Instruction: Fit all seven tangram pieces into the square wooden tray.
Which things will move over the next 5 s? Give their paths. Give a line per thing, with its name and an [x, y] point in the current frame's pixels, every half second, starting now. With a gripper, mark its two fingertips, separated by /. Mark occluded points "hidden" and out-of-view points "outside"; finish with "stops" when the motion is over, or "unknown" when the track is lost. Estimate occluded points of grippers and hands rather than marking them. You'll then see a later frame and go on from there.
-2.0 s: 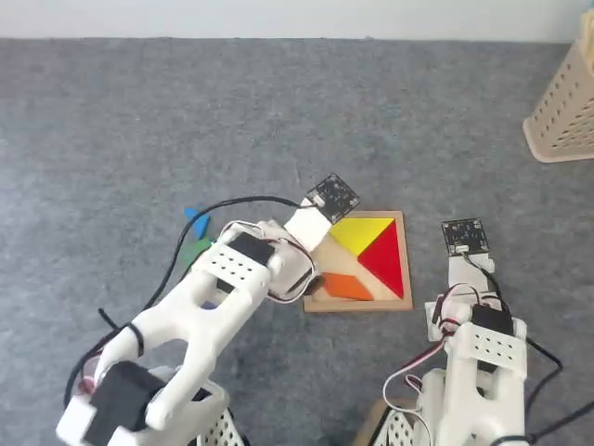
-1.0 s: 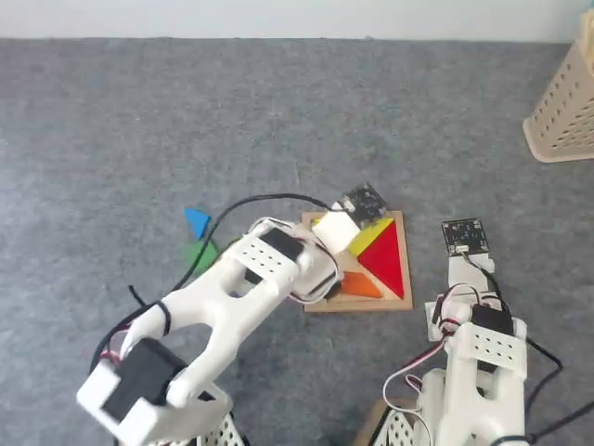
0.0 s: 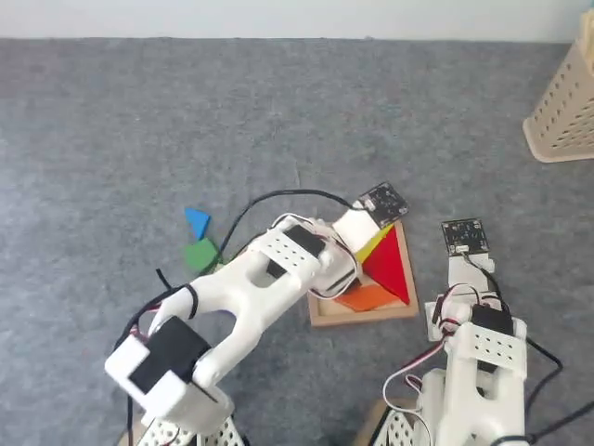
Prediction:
orange parallelogram: [366, 297] [370, 303] [370, 303] [370, 303] [376, 296] [379, 292] [379, 293] [380, 297] [379, 298] hidden hidden
left gripper: [349, 288]/[335, 278] [342, 275]/[327, 264] [326, 300]/[310, 287] [332, 303]/[317, 291] [347, 296]/[334, 285] [352, 288]/[339, 278] [343, 279]/[329, 269] [341, 274]/[328, 265] [299, 253]/[285, 243] [209, 254]/[190, 253] [155, 254]/[133, 257]
right gripper: [455, 314]/[469, 313] [455, 314]/[469, 313] [455, 314]/[469, 313] [455, 314]/[469, 313] [455, 314]/[469, 313] [454, 314]/[468, 313] [453, 314]/[467, 313] [453, 314]/[467, 313] [453, 314]/[467, 313] [387, 299]/[400, 294] [353, 288]/[365, 281]

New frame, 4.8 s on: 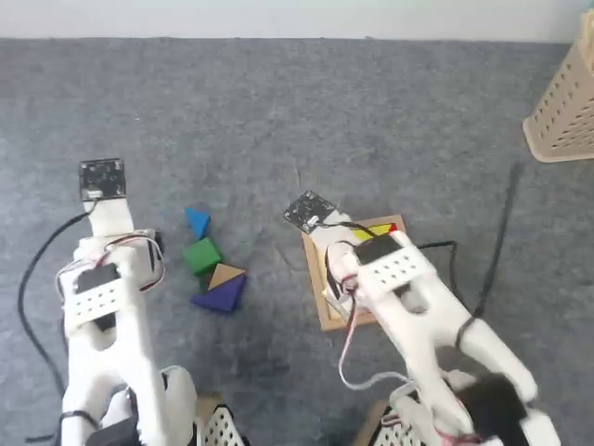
square wooden tray: [365, 272] [370, 270] [372, 269] [372, 269] [372, 269] [372, 269] [372, 269] [359, 266] [350, 266] stops
large red triangle: [392, 264] [396, 261] [398, 259] [398, 259] [398, 259] [398, 259] [398, 259] [387, 262] [379, 266] stops
orange parallelogram: hidden [391, 295] [391, 295] [391, 295] [391, 295] [391, 295] [391, 295] [374, 295] [361, 295] stops
left gripper: [155, 256]/[134, 258] [154, 252]/[133, 256] [165, 249]/[145, 251] [184, 246]/[164, 246] [195, 243]/[175, 242] [185, 242]/[165, 242] [185, 242]/[165, 242] [186, 242]/[166, 242] [198, 253]/[174, 244] [218, 266]/[187, 247] [227, 266]/[200, 249]
right gripper: [348, 290]/[360, 282] [361, 286]/[373, 279] [391, 282]/[403, 277] [433, 278]/[446, 275] [466, 269]/[480, 266] [437, 266]/[450, 262] [432, 276]/[445, 272] [418, 273]/[431, 270] [414, 277]/[428, 274] [436, 297]/[449, 294] [445, 311]/[459, 308]

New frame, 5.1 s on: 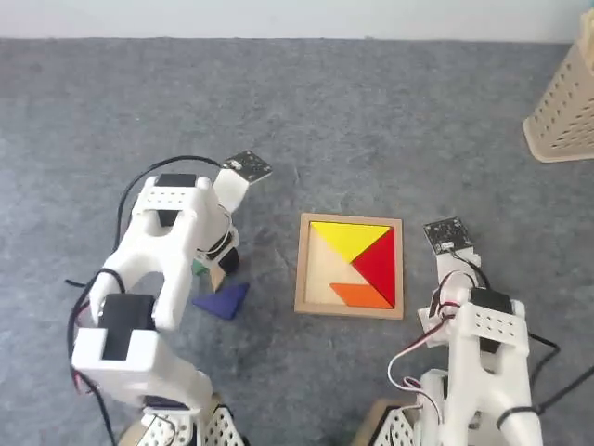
small tan triangle: [217, 273] [216, 276] [216, 278] [217, 278] [227, 270] [265, 243] hidden [346, 276] stops
green square: [197, 257] [196, 257] [195, 257] hidden hidden hidden [198, 244] stops
left gripper: [229, 266]/[202, 250] [229, 275]/[202, 261] [229, 282]/[202, 270] [229, 279]/[205, 267] [239, 271]/[218, 259] [289, 252]/[273, 237] [341, 281]/[338, 259] [345, 281]/[342, 261] [345, 283]/[342, 261] [331, 270]/[324, 251] [326, 270]/[315, 257]
right gripper: [447, 314]/[461, 310] [447, 314]/[461, 310] [447, 314]/[461, 310] [447, 314]/[461, 310] [447, 314]/[461, 310] [447, 314]/[461, 310] [450, 314]/[464, 311] [466, 313]/[480, 314] stops

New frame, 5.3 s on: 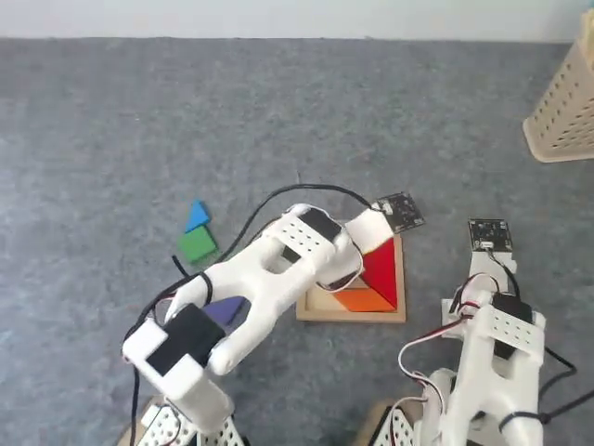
green square: [198, 244] [198, 244] [198, 244] [197, 245] [192, 243] [184, 240] [186, 241] [192, 244] hidden hidden hidden
left gripper: [343, 282]/[332, 269] [279, 233]/[263, 226] [220, 220]/[192, 220] [207, 237]/[165, 248] [203, 231]/[166, 246] [190, 219]/[166, 228] [197, 226]/[173, 231] [203, 243]/[180, 243] [265, 216]/[241, 212] [297, 230]/[273, 221] [321, 254]/[297, 241]

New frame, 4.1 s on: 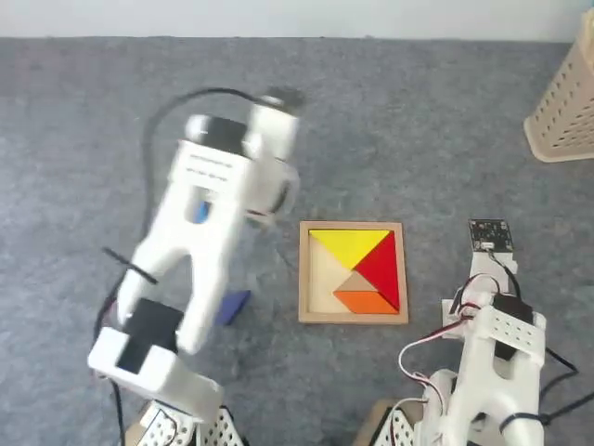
green square: hidden hidden hidden [332, 278] [327, 288] [324, 293] [324, 290] hidden [329, 265] stops
left gripper: [278, 211]/[253, 205] [302, 235]/[278, 225] [326, 259]/[302, 245] [351, 282]/[327, 265] [349, 282]/[326, 265] [343, 285]/[324, 270] [333, 292]/[319, 280] [334, 277]/[320, 265] [331, 263]/[317, 252] [330, 253]/[317, 242] [336, 261]/[323, 251]

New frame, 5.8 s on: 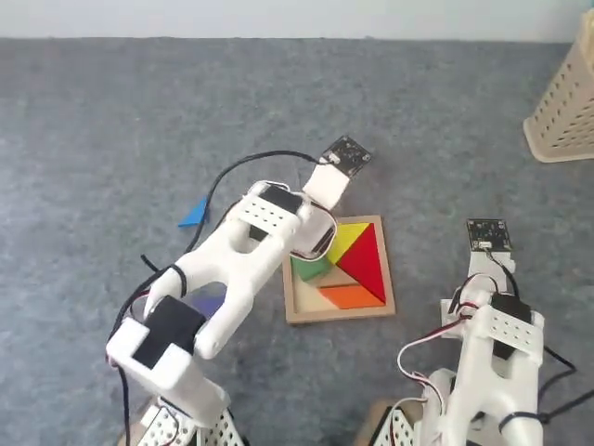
left gripper: [314, 255]/[301, 245] [315, 252]/[302, 242] [311, 253]/[298, 244] [307, 255]/[294, 246] [308, 266]/[295, 257] [308, 266]/[295, 257] [288, 283]/[273, 264] [257, 319]/[238, 283] [235, 344]/[214, 297] [247, 325]/[230, 286] [260, 307]/[245, 275]

